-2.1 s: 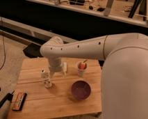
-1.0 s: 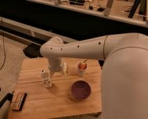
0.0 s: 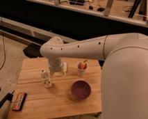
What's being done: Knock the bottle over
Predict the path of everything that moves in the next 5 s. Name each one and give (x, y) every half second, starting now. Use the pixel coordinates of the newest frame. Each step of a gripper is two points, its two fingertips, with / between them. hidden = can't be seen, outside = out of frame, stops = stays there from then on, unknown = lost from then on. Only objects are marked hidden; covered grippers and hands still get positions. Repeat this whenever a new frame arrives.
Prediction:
white plastic bottle: (46, 79) (46, 79) (46, 79) (46, 79) (46, 79) (46, 79) (46, 79) (46, 79) (45, 79) (42, 80) (39, 79)
robot's right gripper: (52, 78)/(66, 77) (52, 78)/(66, 77) (52, 78)/(66, 77) (52, 78)/(66, 77) (49, 79)/(64, 76) (48, 80)/(62, 76) (48, 80)/(62, 75) (48, 78)/(61, 73) (49, 76)/(61, 71) (43, 76)/(57, 73) (42, 76)/(56, 73)

